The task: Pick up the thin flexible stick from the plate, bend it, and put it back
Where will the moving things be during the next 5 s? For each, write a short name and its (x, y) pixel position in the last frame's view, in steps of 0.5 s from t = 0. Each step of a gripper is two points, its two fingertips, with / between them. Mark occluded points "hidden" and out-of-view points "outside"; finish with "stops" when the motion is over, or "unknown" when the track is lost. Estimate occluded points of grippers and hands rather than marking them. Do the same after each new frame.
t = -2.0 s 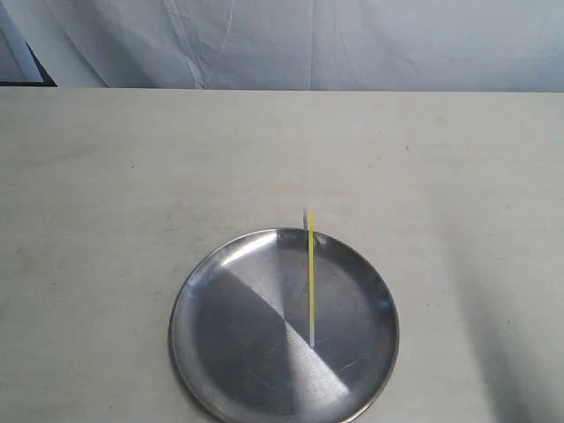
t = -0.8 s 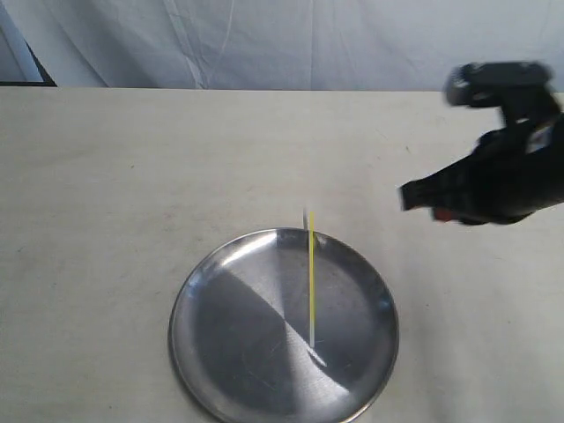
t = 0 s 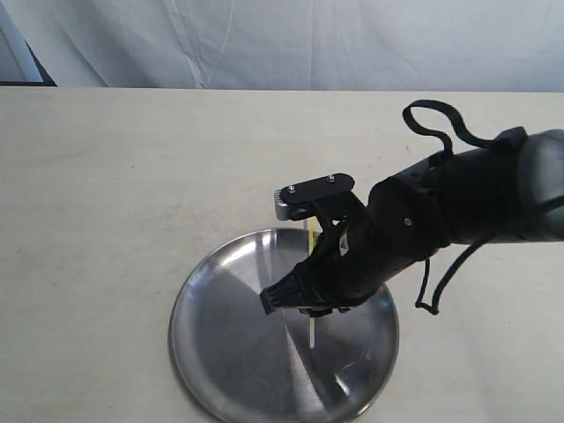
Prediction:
thin yellow flexible stick: (311, 277) (311, 277) (310, 277) (309, 277) (308, 279) (328, 263) (362, 237) (382, 217) (360, 209) (328, 202) (278, 207)
robot's left gripper: outside outside outside outside outside outside outside outside outside outside (65, 105)/(42, 81)
robot's right gripper: (293, 307)/(320, 296) (287, 308)/(313, 297) (296, 301)/(323, 291) (289, 298)/(316, 290) (307, 302)/(310, 301) (303, 246)/(307, 244) (363, 258)/(367, 256) (388, 250)/(392, 248) (379, 254)/(383, 252) (346, 249)/(350, 247) (301, 245)/(305, 242)

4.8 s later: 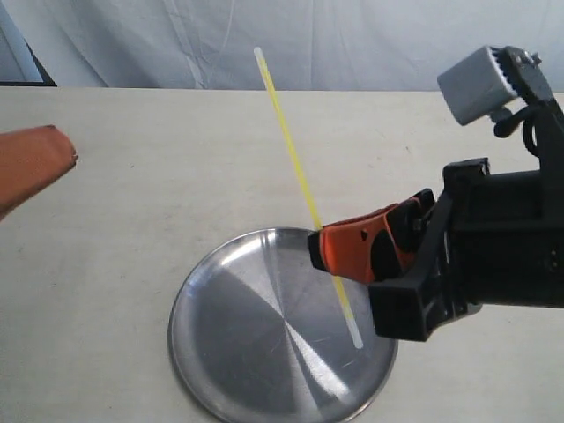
thin yellow flexible stick: (308, 198) (233, 219) (139, 216) (131, 228) (122, 223) (118, 192) (146, 167) (163, 157) (178, 155) (243, 173) (277, 172)
robot's left gripper: (68, 149)/(66, 148) (90, 129)/(65, 95) (121, 174)/(104, 153) (113, 167)/(109, 145) (106, 124)/(105, 119) (105, 113)/(105, 112) (171, 67)/(171, 67) (177, 79)/(177, 79) (187, 58)/(187, 57) (273, 96)/(275, 97) (287, 74)/(289, 74)
robot's right gripper: (315, 247)/(318, 244) (252, 273)/(256, 270) (147, 263)/(153, 260) (140, 275)/(146, 271) (124, 295)/(130, 291) (121, 273)/(127, 270) (152, 239)/(157, 235) (169, 237)/(177, 230) (144, 247)/(201, 208) (182, 282)/(184, 280) (246, 251)/(248, 249)

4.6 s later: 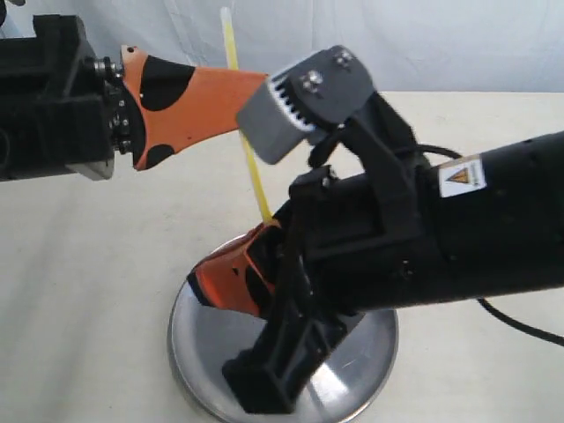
thin yellow flexible stick: (256, 176) (282, 171) (309, 166) (333, 163) (332, 151) (341, 141) (345, 152) (346, 165) (338, 168) (336, 175) (327, 219)
robot's left gripper: (274, 98)/(276, 99) (296, 72)/(298, 72) (280, 102)/(283, 103) (319, 123)/(322, 123) (329, 88)/(331, 88) (326, 78)/(329, 78) (316, 96)/(319, 97) (304, 143)/(306, 145) (321, 56)/(324, 58) (291, 71)/(316, 105) outside
robot's right gripper: (187, 281)/(189, 279) (248, 246)/(250, 244) (236, 251)/(238, 249) (281, 215)/(283, 213) (304, 203)/(306, 202) (311, 215)/(331, 204) (323, 212)/(325, 211) (302, 225)/(304, 223) (313, 231)/(315, 230) (317, 249)/(319, 248) (365, 256)/(367, 255)

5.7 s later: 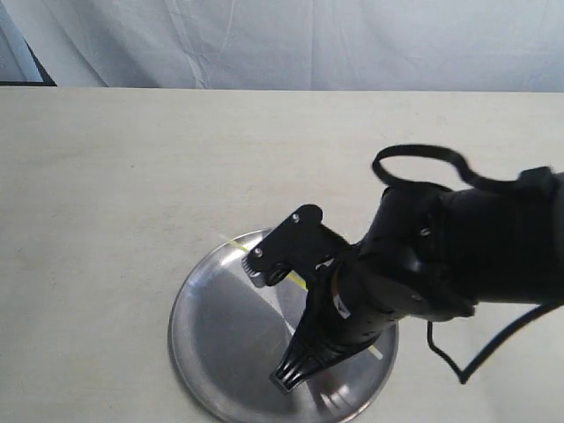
thin yellow flexible stick: (303, 287) (295, 317) (293, 327) stops
robot's left gripper: outside outside outside outside outside outside outside outside outside (9, 27)/(9, 28) outside
robot's right gripper: (316, 335)/(317, 333) (281, 356)/(310, 323) (318, 220)/(319, 220) (375, 159)/(375, 158) outside outside stops

